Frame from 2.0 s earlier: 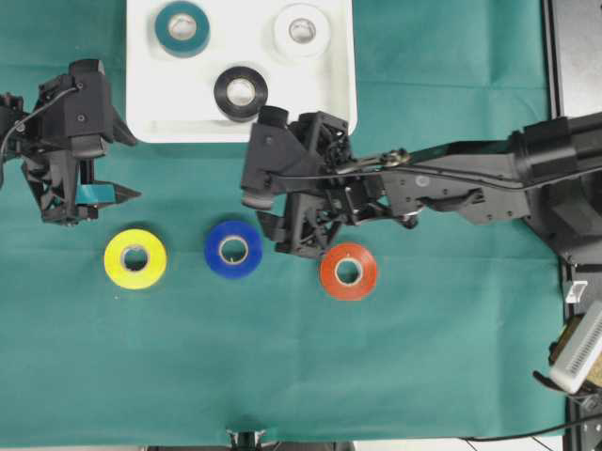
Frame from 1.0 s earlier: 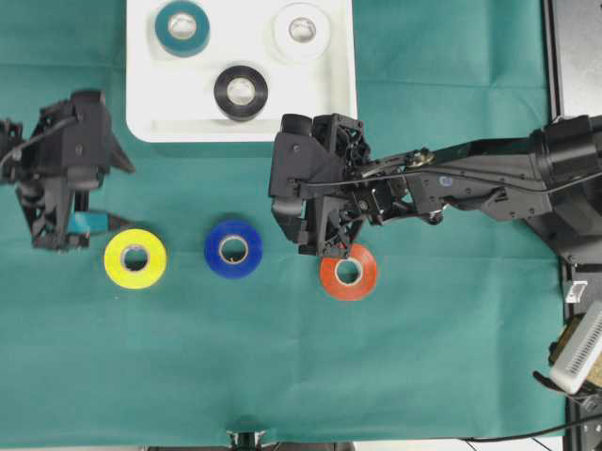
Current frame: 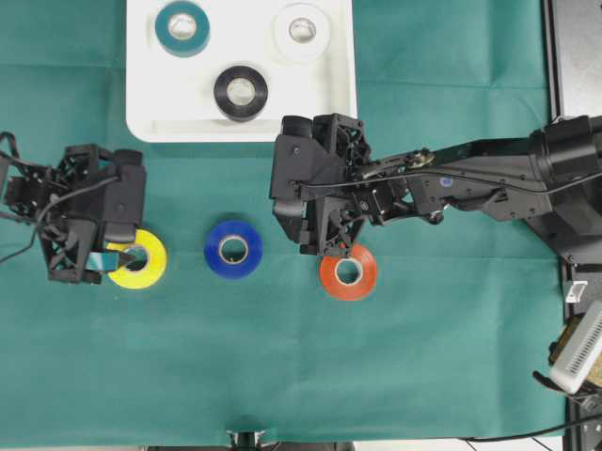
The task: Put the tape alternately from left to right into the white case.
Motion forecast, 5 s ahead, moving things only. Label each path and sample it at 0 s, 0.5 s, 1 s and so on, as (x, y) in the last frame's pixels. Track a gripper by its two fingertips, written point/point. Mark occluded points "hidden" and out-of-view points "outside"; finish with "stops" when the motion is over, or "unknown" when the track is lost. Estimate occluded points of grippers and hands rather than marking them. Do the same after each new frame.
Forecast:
yellow tape roll: (135, 258) (137, 259) (138, 260) (140, 264) (137, 271) (156, 238) (166, 188) (173, 135) (181, 84) stops
robot's left gripper: (139, 201)/(132, 263) (147, 208)/(140, 268) (146, 226)/(143, 249) (145, 231)/(143, 246) (144, 240)/(142, 257) (158, 217)/(156, 234) (180, 131)/(183, 146) (180, 71)/(185, 86) (176, 56)/(181, 70) (176, 54)/(182, 68) (168, 34)/(190, 89)

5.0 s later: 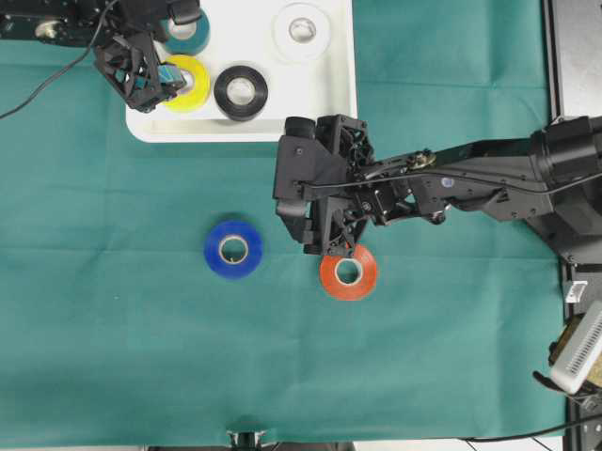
robot's left gripper: (168, 34)/(190, 90) (172, 43)/(192, 100) (167, 99)/(175, 162) (160, 128)/(161, 192) (160, 128)/(162, 192) (161, 128)/(162, 193) (160, 128)/(163, 192) (162, 132)/(164, 196) stops
robot's right gripper: (281, 219)/(293, 165) (281, 219)/(293, 165) (281, 219)/(293, 165) (281, 219)/(293, 165) (294, 217)/(307, 162) (320, 239)/(326, 183) (351, 274)/(347, 218) (350, 273)/(348, 219) (345, 274)/(344, 222) (342, 274)/(341, 224) (341, 253)/(341, 247)

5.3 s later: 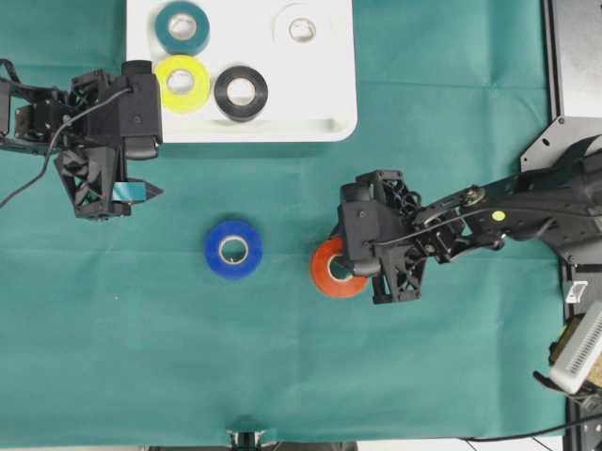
red tape roll: (340, 268) (331, 252) (322, 192) (318, 127) (310, 106) (302, 91) stops
robot's left gripper: (160, 134)/(162, 197) (159, 134)/(162, 197) (157, 136)/(160, 199) (156, 137)/(158, 201) (155, 139)/(157, 203) (155, 140)/(157, 203) (154, 140)/(156, 203) (154, 140)/(156, 203) (156, 140)/(157, 203) (156, 142)/(158, 205) (159, 157)/(172, 215)
robot's right gripper: (338, 253)/(338, 247) (331, 236)/(331, 230) (323, 177)/(325, 171) (324, 111)/(327, 105) (311, 75)/(313, 70) (308, 76)/(311, 70) (298, 99)/(324, 47) (296, 121)/(318, 67) (312, 171)/(324, 113) (322, 195)/(330, 136) (322, 195)/(330, 136)

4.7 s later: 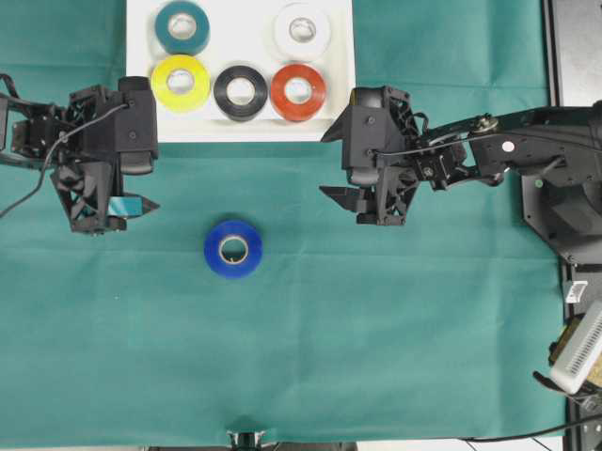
blue tape roll: (233, 249) (233, 249) (233, 249) (233, 249) (233, 249) (233, 249) (232, 249) (229, 248) (233, 235) (238, 170) (242, 106)
robot's left gripper: (156, 148)/(157, 211) (166, 161)/(185, 216) (187, 177)/(209, 231) (216, 198)/(236, 253) (216, 201)/(236, 255) (216, 204)/(237, 256) (224, 220)/(231, 239) (225, 222)/(230, 237) (230, 207)/(235, 222) (238, 144)/(243, 159) (239, 58)/(246, 73)

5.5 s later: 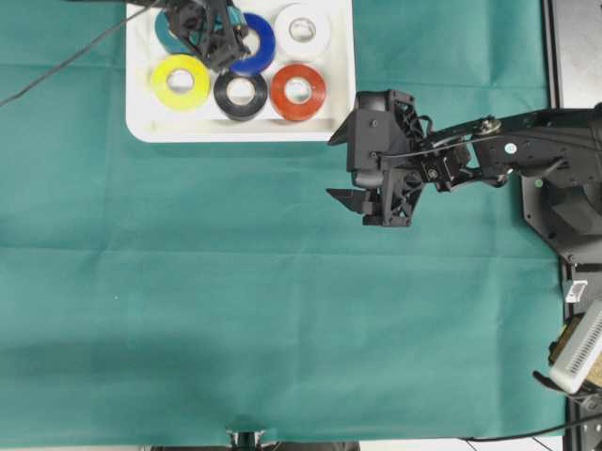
robot's left gripper: (241, 18)/(248, 32) (241, 11)/(248, 25) outside/(258, 43) (236, 10)/(260, 62) (227, 71)/(242, 129) (216, 125)/(222, 185) (209, 140)/(212, 200) (209, 139)/(212, 200) (185, 135)/(187, 198) (165, 131)/(167, 195) (146, 128)/(148, 192)
robot's right gripper: (329, 197)/(337, 139) (329, 197)/(337, 139) (329, 197)/(337, 139) (329, 197)/(337, 139) (329, 197)/(337, 139) (329, 197)/(337, 139) (329, 198)/(338, 140) (330, 197)/(338, 139) (349, 192)/(357, 131) (364, 189)/(372, 128) (394, 185)/(401, 124)

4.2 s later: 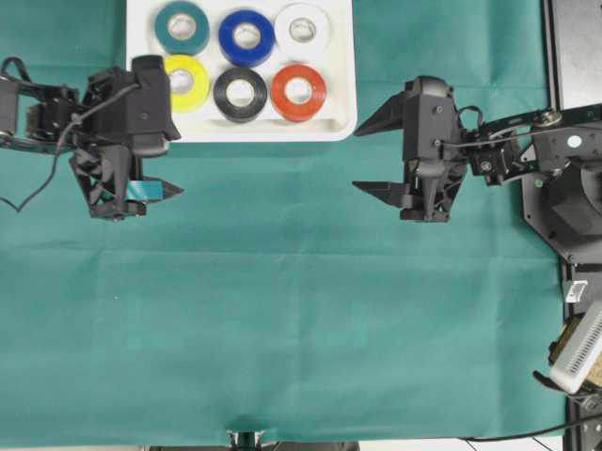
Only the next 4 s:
robot's left gripper: (180, 133)/(182, 196) (157, 129)/(158, 194) (138, 126)/(139, 191) (105, 122)/(105, 189) (75, 118)/(74, 186) (52, 117)/(50, 185) (43, 117)/(40, 185) (42, 118)/(39, 186) unknown
robot's right gripper: (356, 190)/(364, 130) (376, 188)/(383, 127) (409, 183)/(415, 120) (436, 180)/(441, 118) (447, 180)/(452, 119) (452, 182)/(457, 120) stops

